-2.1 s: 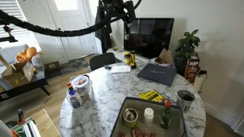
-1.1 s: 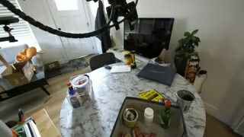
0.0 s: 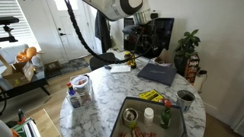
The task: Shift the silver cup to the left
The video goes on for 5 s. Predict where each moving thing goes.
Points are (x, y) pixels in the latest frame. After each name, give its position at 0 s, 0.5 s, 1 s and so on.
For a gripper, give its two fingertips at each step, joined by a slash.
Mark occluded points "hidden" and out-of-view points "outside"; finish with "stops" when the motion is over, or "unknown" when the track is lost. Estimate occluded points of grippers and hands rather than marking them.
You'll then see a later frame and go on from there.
silver cup: (185, 101) (185, 101) (185, 101) (185, 101) (186, 101) (185, 101) (185, 102) (185, 103) (186, 104) (186, 104) (184, 95)
gripper: (156, 53)/(146, 50) (180, 69)/(169, 67) (185, 78)/(175, 76) (187, 89)/(176, 87) (183, 93)/(178, 92) (183, 92)/(178, 91) (189, 85)/(177, 84) (183, 95)/(174, 94) (182, 96)/(179, 95) (181, 96)/(180, 96) (182, 82)/(181, 82)

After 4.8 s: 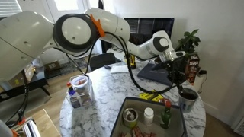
silver cup: (187, 100) (179, 88) (166, 84) (152, 85) (135, 84) (125, 84) (108, 76) (101, 61) (107, 55) (110, 71) (109, 76)
gripper: (182, 90)/(181, 90) (176, 76)/(174, 76) (160, 73)/(159, 73) (152, 76)/(151, 76) (129, 75)/(128, 76) (123, 76)/(122, 76) (102, 71)/(101, 71) (96, 57)/(95, 58) (101, 52)/(101, 53) (106, 71)/(106, 72) (105, 73)/(105, 73)

